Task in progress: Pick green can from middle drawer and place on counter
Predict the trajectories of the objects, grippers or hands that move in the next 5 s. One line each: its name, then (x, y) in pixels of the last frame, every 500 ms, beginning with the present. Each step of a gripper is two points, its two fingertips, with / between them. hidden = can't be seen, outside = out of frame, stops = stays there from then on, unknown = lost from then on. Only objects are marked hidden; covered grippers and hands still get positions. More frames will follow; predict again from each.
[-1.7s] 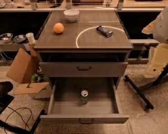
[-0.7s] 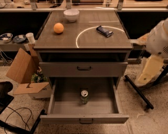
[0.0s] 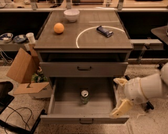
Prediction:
robot gripper: (114, 80)/(110, 116) (110, 81)/(104, 115) (106, 83)/(97, 115) (102, 84)/(92, 112) (99, 85)/(90, 109) (95, 86)/(87, 107) (90, 87)/(84, 100) (86, 88)/(81, 97) stops

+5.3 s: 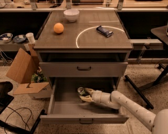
robot gripper: (85, 88)/(80, 97) (85, 91)/(81, 99) (85, 92)/(82, 99) (85, 92)/(82, 100) (85, 92)/(82, 100) (85, 92)/(81, 101) (85, 92)/(81, 102) (84, 90)/(79, 103) (83, 89)/(78, 104) (82, 88)/(77, 104) (82, 90)/(77, 101)

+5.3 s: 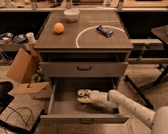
green can: (82, 97) (88, 95) (92, 85) (92, 68) (90, 47) (87, 32) (83, 32) (84, 31) stops
robot gripper: (81, 91)/(77, 99) (87, 88)/(83, 98) (90, 76)/(86, 88) (91, 59)/(86, 72) (89, 38)/(84, 50) (86, 23)/(81, 35) (83, 24)/(77, 33) (83, 23)/(78, 32) (84, 23)/(78, 33) (84, 22)/(78, 34) (85, 21)/(78, 36)

